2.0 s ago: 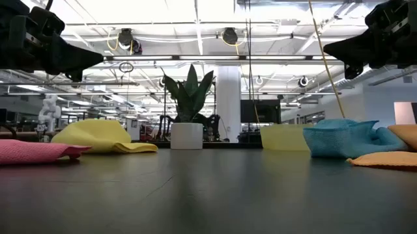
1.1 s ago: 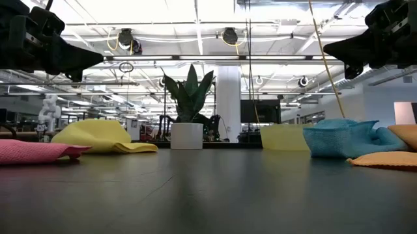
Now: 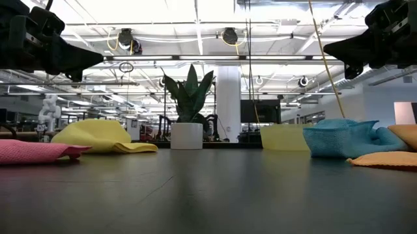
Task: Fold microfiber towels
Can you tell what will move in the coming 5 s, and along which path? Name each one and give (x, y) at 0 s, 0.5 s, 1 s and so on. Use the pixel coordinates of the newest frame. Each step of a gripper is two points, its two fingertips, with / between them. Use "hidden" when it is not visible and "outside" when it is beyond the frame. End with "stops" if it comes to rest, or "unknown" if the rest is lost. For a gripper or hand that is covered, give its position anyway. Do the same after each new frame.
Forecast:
pink microfiber towel: (34, 152) (34, 152) (34, 152) (34, 152) (34, 152) (34, 152) (34, 152) (33, 152) (30, 151) (122, 99) (247, 46)
left gripper: (103, 58)/(78, 81) (103, 58)/(78, 81) (113, 65)/(83, 85) (130, 75)/(91, 91) (139, 87)/(98, 100) (118, 107)/(96, 116) (96, 127)/(95, 131) (81, 146)/(90, 147) (71, 153)/(76, 152) (61, 147)/(66, 146) outside

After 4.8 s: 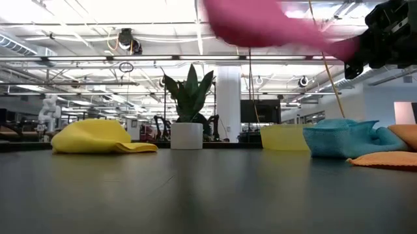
pink microfiber towel: (267, 23) (216, 82) (171, 125) (147, 130) (150, 158) (150, 158) (150, 159) (175, 134) (207, 92) (202, 91) (209, 107)
left gripper: outside outside (163, 0)/(140, 14) (23, 8)/(79, 44) (3, 91)/(30, 86) (103, 127)/(120, 124) (169, 148)/(177, 146) (186, 92)/(188, 93) (198, 10)/(195, 12) outside outside
right gripper: (323, 49)/(349, 79) (323, 49)/(349, 79) (323, 49)/(349, 79) (323, 49)/(349, 79) (323, 49)/(349, 79) (324, 47)/(348, 78) (324, 47)/(348, 79) (324, 44)/(343, 77) (318, 41)/(330, 75) (303, 52)/(320, 80) (294, 64)/(318, 83)

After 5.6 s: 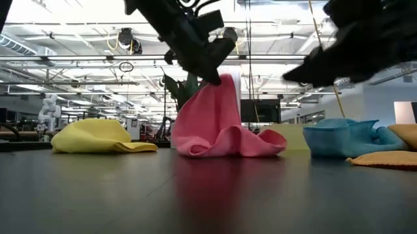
pink microfiber towel: (218, 127) (214, 126) (211, 126) (203, 113) (162, 102) (148, 104) (162, 109) (181, 79) (162, 61) (170, 85) (188, 118)
left gripper: (218, 83)/(220, 81) (203, 81)/(206, 79) (197, 80)/(200, 78) (187, 45)/(190, 43) outside outside (192, 10)/(194, 7) outside outside outside outside
right gripper: (283, 77)/(315, 86) (244, 114)/(259, 118) (221, 132)/(232, 136) (230, 104)/(238, 105) (262, 41)/(279, 65) (237, 54)/(259, 85) (180, 113)/(201, 130) (292, 28)/(300, 32) (289, 31)/(305, 46) (275, 68)/(290, 84) (268, 106)/(278, 119)

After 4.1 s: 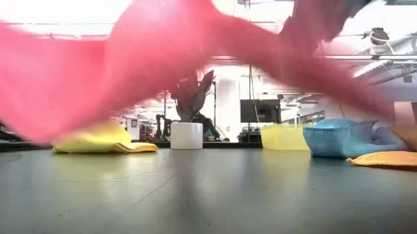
pink microfiber towel: (156, 58) (174, 92) (192, 125) (196, 137) (189, 129) (207, 115) (214, 125) (209, 143) (216, 148) (221, 146) (226, 137)
left gripper: outside outside (158, 93)/(162, 90) (160, 91)/(164, 88) (160, 69)/(164, 66) (158, 47)/(161, 45) (157, 74)/(160, 72) (161, 112)/(165, 109) (175, 122)/(181, 119) (181, 116)/(187, 113) (182, 99)/(186, 96)
right gripper: (281, 38)/(300, 55) (274, 76)/(288, 91) (266, 114)/(276, 126) (256, 136)/(264, 144) (261, 120)/(266, 125) (286, 65)/(289, 69) (286, 81)/(289, 84) (279, 113)/(282, 116) (291, 120)/(294, 123) (290, 114)/(294, 117) (283, 100)/(286, 103)

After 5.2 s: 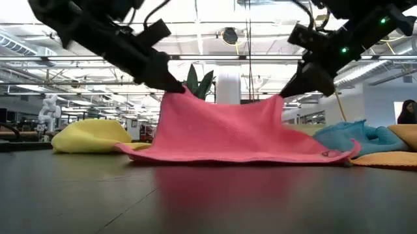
pink microfiber towel: (228, 134) (224, 105) (218, 86) (201, 109) (185, 127) (179, 137) (173, 150) (171, 155) (164, 155) (160, 156) (160, 156)
left gripper: (182, 92)/(185, 90) (146, 41)/(149, 40) (117, 0)/(121, 0) outside (130, 75)/(134, 72) (106, 99)/(110, 96) (85, 100)/(100, 99) (67, 129)/(86, 127) (65, 135)/(77, 132) (110, 118)/(115, 115) (119, 126)/(124, 123)
right gripper: (280, 95)/(283, 98) (303, 42)/(307, 43) (323, 0)/(326, 0) outside (271, 84)/(274, 87) (285, 108)/(289, 112) (277, 109)/(282, 113) (274, 118)/(278, 123) (271, 105)/(287, 120) (267, 126)/(291, 140) (255, 111)/(292, 127)

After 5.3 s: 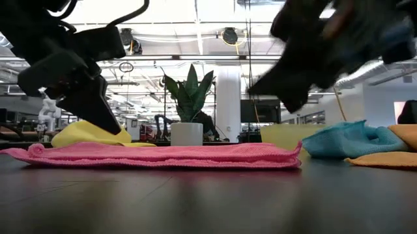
pink microfiber towel: (160, 156) (158, 156) (161, 157) (170, 156) (180, 156) (186, 156) (144, 165) (134, 167) (186, 161) (205, 158) (218, 157)
left gripper: (115, 134)/(121, 131) (93, 151)/(102, 149) (99, 155)/(107, 153) (108, 134)/(116, 131) (116, 109)/(124, 104) (136, 117)/(142, 112) (80, 85)/(107, 101) (136, 104)/(146, 104) (166, 122)/(172, 117) (165, 138)/(171, 135) (167, 133)/(172, 129)
right gripper: (248, 91)/(293, 111) (261, 124)/(272, 130) (259, 144)/(267, 148) (250, 145)/(260, 150) (240, 142)/(250, 148) (237, 138)/(245, 146) (251, 121)/(271, 128) (238, 141)/(248, 145) (217, 118)/(221, 121) (218, 132)/(224, 136) (217, 113)/(222, 116)

